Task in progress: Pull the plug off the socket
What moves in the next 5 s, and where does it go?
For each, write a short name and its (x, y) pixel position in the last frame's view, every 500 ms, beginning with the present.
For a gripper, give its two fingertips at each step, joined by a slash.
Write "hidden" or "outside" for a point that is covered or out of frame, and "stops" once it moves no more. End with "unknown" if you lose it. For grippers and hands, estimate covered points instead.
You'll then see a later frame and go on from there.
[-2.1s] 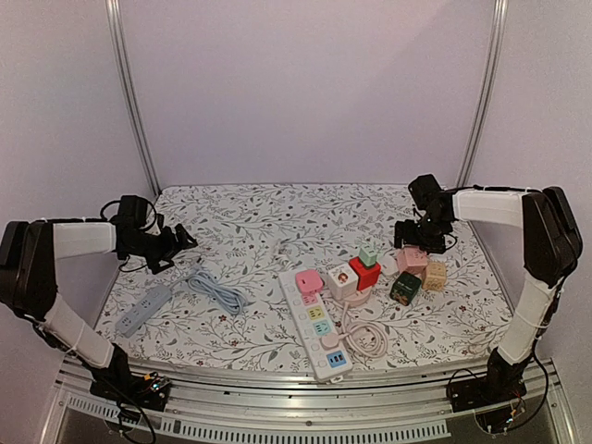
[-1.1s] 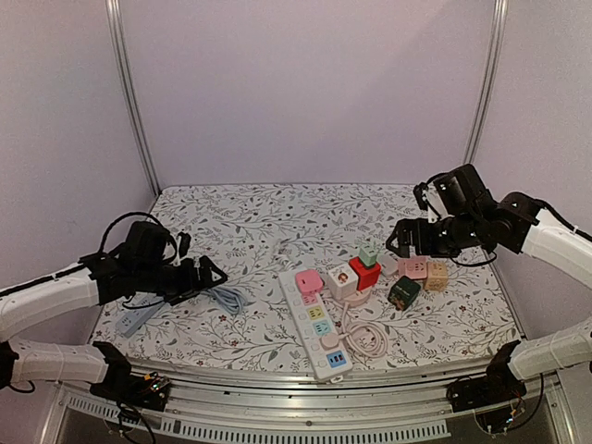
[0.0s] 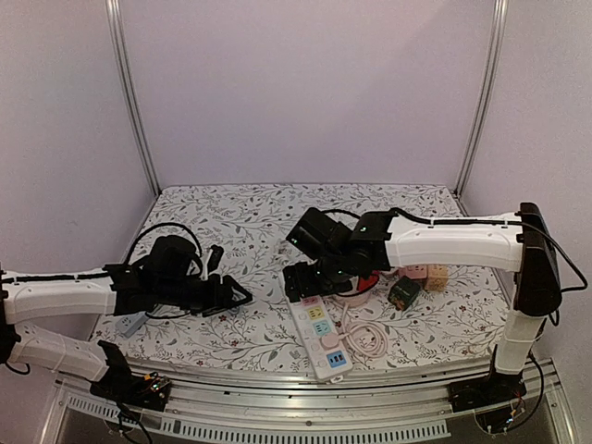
pink square plug adapter: hidden hidden (310, 280) (309, 280) (308, 280) (305, 279) (305, 279) hidden hidden hidden (292, 266)
round pink socket base: (352, 294) (354, 294) (369, 293) stops
white cube adapter: (341, 280) (343, 280) (360, 279) stops
red cube adapter with mint plug: (365, 270) (368, 270) (385, 272) stops
robot's left gripper: (235, 304)/(251, 298) (228, 307)/(242, 302) (227, 309)/(242, 303) (230, 309)/(244, 304) (232, 309)/(245, 303) (232, 309)/(245, 303) (233, 309)/(245, 303) (235, 307)/(247, 301) (237, 303)/(253, 294) (248, 295)/(265, 282) (250, 280)/(264, 266)
robot's right gripper: (287, 293)/(322, 287) (292, 290)/(331, 287) (300, 281)/(335, 280) (296, 284)/(322, 285) (290, 280)/(315, 282) (280, 282)/(307, 280) (288, 282)/(307, 278) (294, 286)/(305, 283) (296, 283)/(301, 282) (288, 274)/(293, 273) (278, 272)/(282, 271)

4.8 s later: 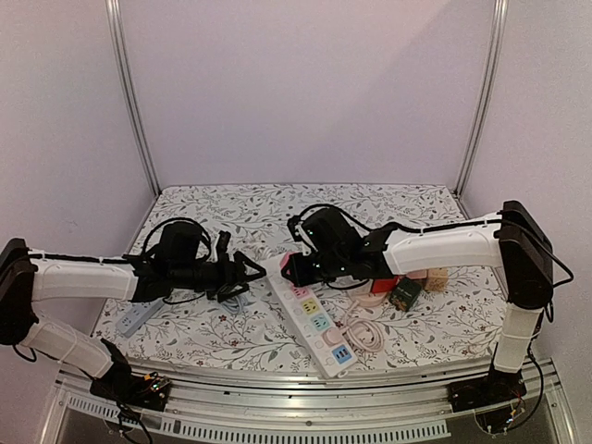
white power strip with colored sockets: (310, 315) (307, 314) (304, 313) (302, 312) (299, 313) (297, 313) (296, 314) (293, 313) stops
pink square plug adapter: (293, 266) (291, 264) (288, 262) (286, 261) (285, 261) (283, 261) (283, 260) (292, 249) (301, 239) (384, 218) (392, 246)
round pale pink plug: (332, 337) (330, 337) (329, 337) (327, 338) (324, 339) (322, 341) (321, 341) (318, 340) stops
coiled pink cord: (364, 334) (362, 334) (359, 334) (356, 334) (354, 336) (352, 337) (350, 338) stops
round pink socket base: (368, 295) (366, 296) (364, 297) (362, 298) (361, 299) (360, 300) stops
red cube adapter with mint plug: (384, 275) (382, 276) (380, 278) (379, 279) (377, 280) stops
robot's left gripper: (248, 286)/(265, 272) (256, 275)/(266, 264) (260, 270)/(265, 264) (258, 270)/(264, 265) (256, 267)/(261, 262) (253, 269)/(258, 264) (251, 270)/(257, 264) stops
robot's right gripper: (283, 274)/(287, 273) (276, 272)/(280, 271) (277, 271)/(281, 270) (278, 269)/(282, 268) (277, 265)/(280, 265) (275, 269)/(279, 268) (275, 269)/(279, 268) (276, 264)/(280, 263) (288, 249)/(292, 248) (378, 219)/(383, 219) (388, 248)/(392, 249)

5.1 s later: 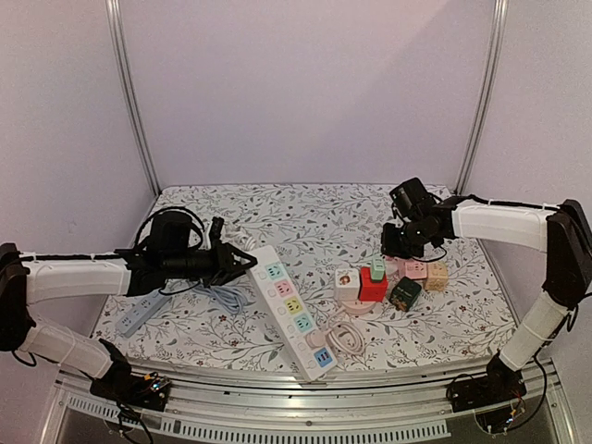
white power strip with colored sockets: (291, 312) (290, 311) (287, 310) (287, 310) (286, 310) (284, 310) (284, 310) (284, 309) (284, 308) (283, 303) (286, 298)
pink square plug adapter: (391, 252) hidden hidden hidden hidden hidden hidden hidden hidden hidden (366, 269)
robot's left gripper: (249, 267)/(254, 261) (247, 267)/(253, 261) (245, 266)/(251, 260) (243, 266)/(248, 260) (242, 265)/(248, 260) (242, 265)/(247, 260) (241, 265)/(247, 260) (241, 265)/(246, 261) (234, 277)/(253, 262) (252, 302)/(272, 288) (270, 307)/(284, 297)
robot's right gripper: (384, 250)/(389, 251) (377, 259)/(383, 261) (374, 257)/(387, 260) (381, 234)/(402, 239) (349, 259)/(373, 257) (291, 312)/(325, 296) (270, 327)/(303, 309) (270, 334)/(298, 318) (271, 329)/(300, 316) (268, 324)/(297, 310) (269, 319)/(299, 307)

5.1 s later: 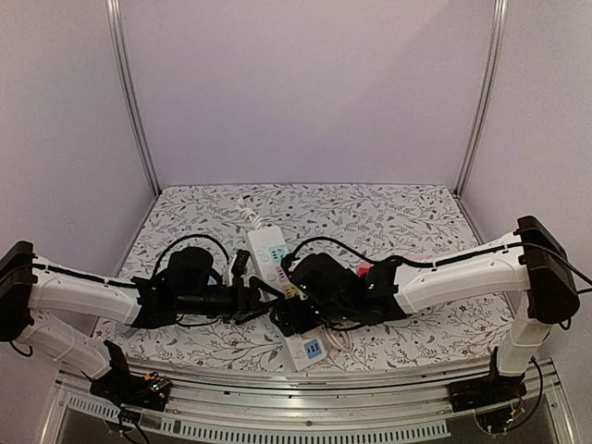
white power strip with colored sockets: (287, 297) (283, 294) (281, 293) (278, 302) (270, 301) (266, 301) (264, 301) (263, 302) (266, 303) (266, 301) (262, 297)
round pale pink plug: (308, 330) (304, 329) (300, 328) (297, 332) (289, 333) (283, 333) (281, 334) hidden (279, 338) (278, 336) (274, 333)
coiled pink cord: (338, 333) (329, 334) (324, 335) (325, 338) (319, 338) (313, 341) (313, 341) (313, 341) (315, 343) (312, 344) (304, 346)
robot's left gripper: (270, 308)/(284, 298) (269, 307)/(284, 296) (276, 296)/(283, 291) (270, 303)/(276, 299) (261, 301)/(268, 297) (257, 301)/(263, 297) (254, 301)/(260, 297) (253, 302)/(260, 298) (257, 303)/(264, 300) (259, 303)/(265, 300) (254, 296)/(260, 294)
robot's right gripper: (271, 319)/(300, 308) (267, 320)/(295, 308) (265, 313)/(294, 304) (265, 306)/(298, 296) (281, 313)/(309, 302) (275, 328)/(297, 316) (269, 338)/(288, 326) (271, 339)/(286, 329) (273, 341)/(286, 331) (276, 342)/(281, 337) (271, 346)/(288, 328)

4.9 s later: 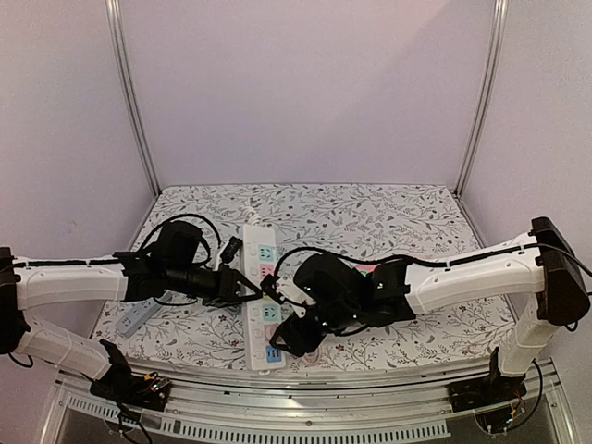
white power strip with colored sockets: (263, 297) (260, 298) (260, 298) (257, 299) (257, 294) (259, 291) (257, 291) (255, 294) (253, 288) stops
round pale pink plug: (275, 333) (269, 336) (268, 337) (265, 336) (265, 333) (265, 332) (263, 332) (261, 335) (261, 329) stops
coiled pink cord: (305, 345) (298, 351) (295, 352) (292, 358) (290, 359) (290, 358) (289, 359) (286, 360) (285, 355) stops
red cube adapter with mint plug: (360, 291) (357, 294) (354, 295) stops
robot's left gripper: (255, 297)/(261, 294) (252, 299)/(258, 297) (253, 298)/(258, 296) (251, 298)/(257, 296) (249, 295)/(255, 293) (250, 290)/(256, 290) (251, 292)/(256, 291) (247, 296)/(253, 295) (243, 289)/(250, 288) stops
robot's right gripper: (272, 346)/(287, 329) (281, 342)/(296, 322) (282, 345)/(292, 328) (281, 341)/(282, 340) (280, 339)/(281, 338) (282, 337)/(283, 335) (281, 336)/(282, 335) (279, 338)/(279, 337) (278, 332)/(279, 332) stops

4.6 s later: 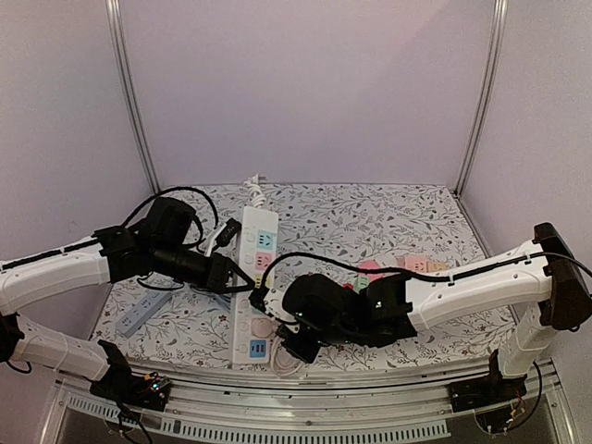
white power strip with colored sockets: (255, 285) (251, 286) (252, 285) (255, 281) (252, 286) (243, 287) (225, 295) (225, 272) (220, 247) (215, 235) (218, 236)
round pale pink plug: (262, 327) (259, 327) (259, 326) (261, 323) (258, 327) (253, 326) (266, 306) (274, 298) (275, 298) (272, 301) (268, 302)
coiled pink cord: (287, 354) (283, 354) (283, 353) (285, 350) (282, 353) (279, 352) (290, 341) (293, 336) (291, 337) (288, 339) (283, 339)
robot's left gripper: (245, 286)/(252, 286) (244, 289)/(250, 289) (240, 284)/(247, 284) (245, 281)/(253, 281) (242, 289)/(249, 289) (234, 287)/(241, 287) (212, 301)/(221, 301) (212, 280)/(220, 278) (217, 240)/(224, 235) (204, 238)/(211, 232) (210, 236)/(215, 229)
robot's right gripper: (280, 331)/(281, 330) (276, 332)/(277, 331) (277, 326)/(278, 326) (283, 324)/(283, 324) (278, 330)/(278, 330) (274, 328)/(275, 328) (288, 310)/(288, 310) (292, 309)/(293, 308) (293, 309)/(293, 309) (288, 315)/(288, 315) (283, 314)/(283, 314)

